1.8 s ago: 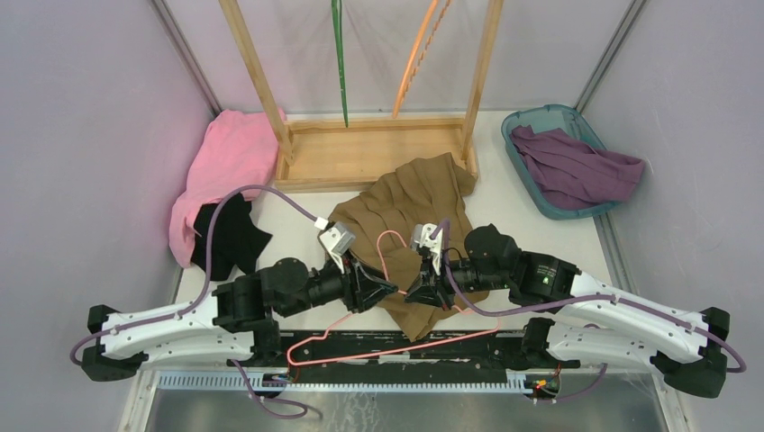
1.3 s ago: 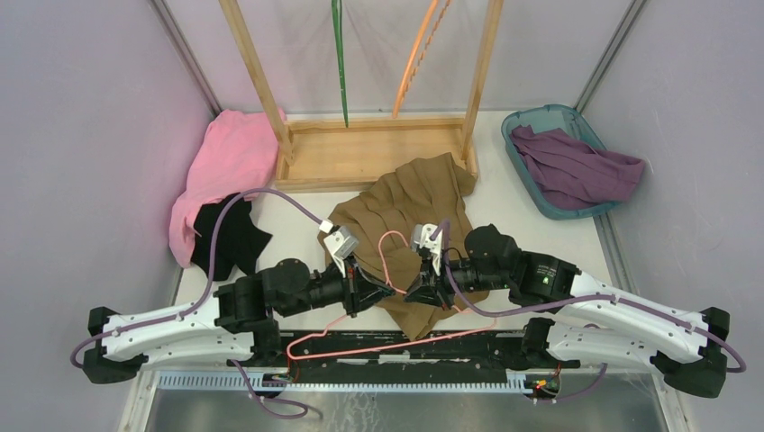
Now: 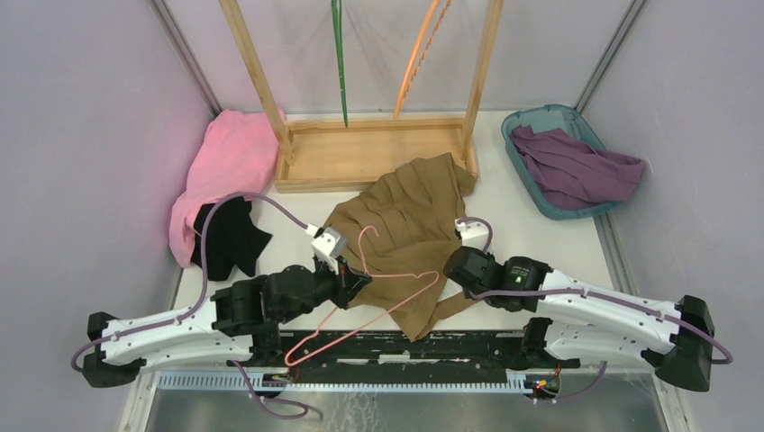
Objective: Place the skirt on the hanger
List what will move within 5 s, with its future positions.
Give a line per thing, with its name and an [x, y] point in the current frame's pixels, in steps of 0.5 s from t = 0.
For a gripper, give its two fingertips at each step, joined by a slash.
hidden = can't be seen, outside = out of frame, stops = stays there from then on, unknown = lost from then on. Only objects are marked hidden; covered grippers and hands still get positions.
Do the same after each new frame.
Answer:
pink wire hanger: [362, 300] [361, 299] [364, 300] [367, 301] [370, 301] [374, 300] [374, 300] [374, 300] [375, 301] [375, 299] [380, 284]
robot's left gripper: [371, 276]/[371, 276] [369, 275]/[369, 275] [374, 277]/[374, 277] [378, 278]/[378, 278] [381, 278]/[381, 278] [384, 279]/[384, 279] [385, 278]/[385, 278] [386, 280]/[386, 280] [387, 280]/[387, 280] [387, 280]/[387, 280] [388, 260]/[388, 260]
robot's right gripper: [466, 281]/[475, 279] [462, 275]/[471, 274] [459, 272]/[466, 271] [464, 275]/[471, 274] [463, 273]/[470, 272] [461, 269]/[469, 269] [461, 270]/[468, 269] [469, 268]/[475, 268] [466, 266]/[470, 267] [469, 268]/[469, 268] [468, 246]/[468, 246]

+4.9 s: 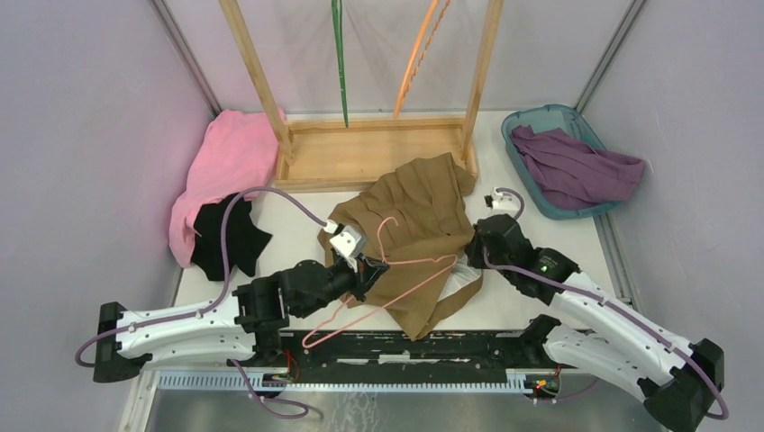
pink wire hanger: [380, 285] [381, 276] [380, 277] [384, 273] [388, 272] [390, 271] [391, 264] [391, 255] stops
robot's left gripper: [388, 263]/[388, 263] [384, 253]/[384, 253] [381, 256]/[381, 256] [385, 253]/[385, 253] [388, 252]/[388, 252] [391, 251]/[391, 251] [389, 247]/[389, 247] [388, 238]/[388, 238] [384, 238]/[384, 238] [388, 239]/[388, 239] [391, 235]/[391, 235]
robot's right gripper: [467, 249]/[467, 249] [461, 240]/[461, 240] [458, 232]/[458, 232] [456, 223]/[456, 223] [461, 217]/[461, 217] [461, 217]/[461, 217] [463, 214]/[463, 214] [464, 212]/[464, 212] [465, 205]/[465, 205] [464, 199]/[464, 199] [464, 197]/[464, 197]

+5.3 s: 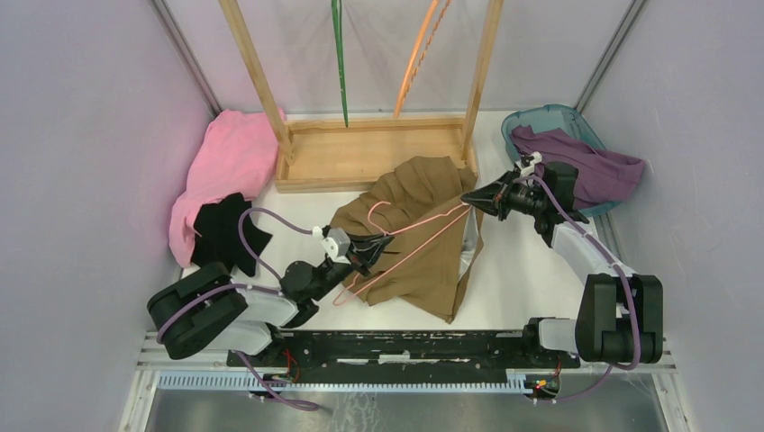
pink wire hanger: [395, 249] [395, 247] [395, 245] [395, 244] [396, 246] [401, 246] [398, 242] [401, 239] [410, 233] [422, 227] [429, 230]
robot's left gripper: [393, 234]/[393, 234] [396, 231]/[396, 231] [391, 226]/[391, 226] [393, 228]/[393, 228] [394, 230]/[394, 230] [400, 230]/[400, 230] [396, 225]/[396, 225] [401, 222]/[401, 222] [411, 213]/[411, 213] [422, 207]/[422, 207] [440, 211]/[440, 211]
robot's right gripper: [463, 197]/[463, 197] [464, 193]/[464, 197] [466, 195]/[467, 197] [466, 194]/[467, 197] [467, 194]/[467, 196] [467, 193]/[467, 196] [466, 193]/[467, 196] [466, 194]/[467, 196] [466, 193]/[467, 195] [474, 201]/[480, 208] [472, 223]/[480, 223]

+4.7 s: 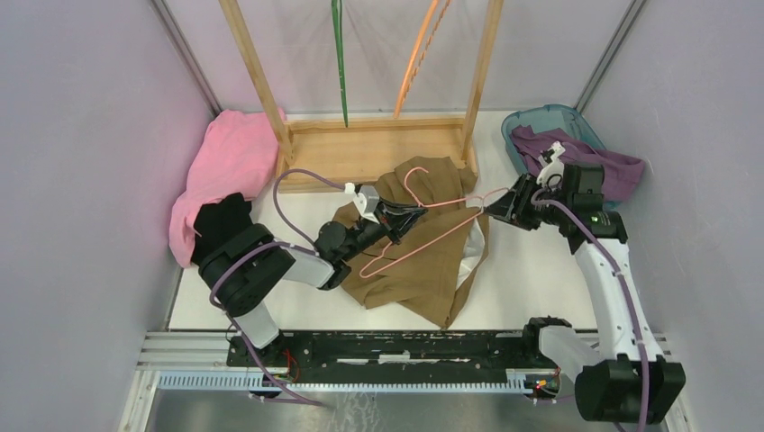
pink wire hanger: [425, 224] [432, 236] [438, 245] [440, 247] [441, 249] [441, 250] [442, 252] [443, 253] stops
robot's left gripper: [428, 207]/[428, 207] [447, 217]/[447, 217] [455, 227]/[455, 227] [460, 230]/[460, 230] [458, 235]/[458, 235] [452, 222]/[456, 229] [430, 269]/[434, 274] [418, 323]/[429, 330] [382, 300]/[399, 304] [364, 262]/[379, 260] [371, 233]/[385, 231]
robot's right gripper: [485, 210]/[493, 214] [463, 226]/[470, 225] [452, 214]/[460, 212] [445, 216]/[454, 213] [450, 220]/[451, 220] [459, 219]/[459, 219] [471, 219]/[471, 219] [474, 219]/[474, 219] [482, 221]/[482, 221] [489, 221]/[489, 221] [487, 224]/[487, 224]

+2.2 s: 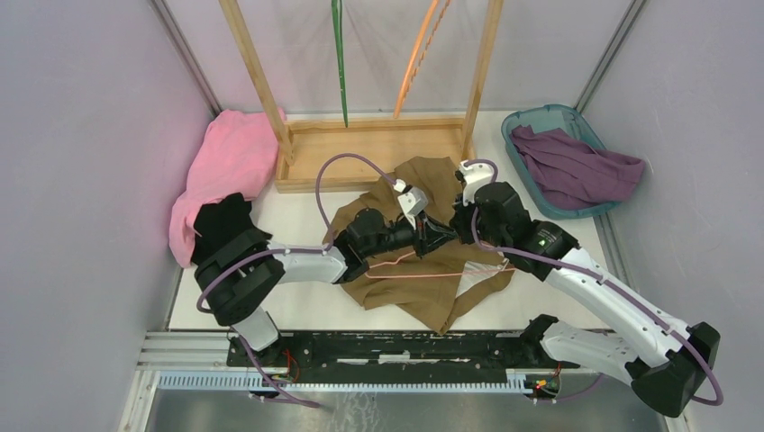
pink wire hanger: [441, 249] [442, 251] [443, 252] [444, 254] [445, 255] [446, 257] [447, 258] [449, 260] stops
brown pleated skirt: [421, 243] [423, 243] [425, 243] [427, 243] [429, 243] [430, 243] [432, 243] [434, 243] stops
robot's left gripper: [457, 232]/[458, 235] [439, 223]/[442, 229] [424, 315]/[430, 320] [408, 317]/[424, 325] [372, 281]/[389, 280] [368, 246]/[383, 243] [365, 222]/[380, 220] [387, 239]/[398, 241] [404, 312]/[412, 315] [438, 317]/[449, 320] [437, 325]/[444, 326]
robot's right gripper: [453, 220]/[453, 220] [466, 219]/[466, 219] [473, 218]/[473, 218] [477, 219]/[477, 219] [484, 221]/[484, 221] [489, 221]/[489, 221] [485, 233]/[485, 233] stops

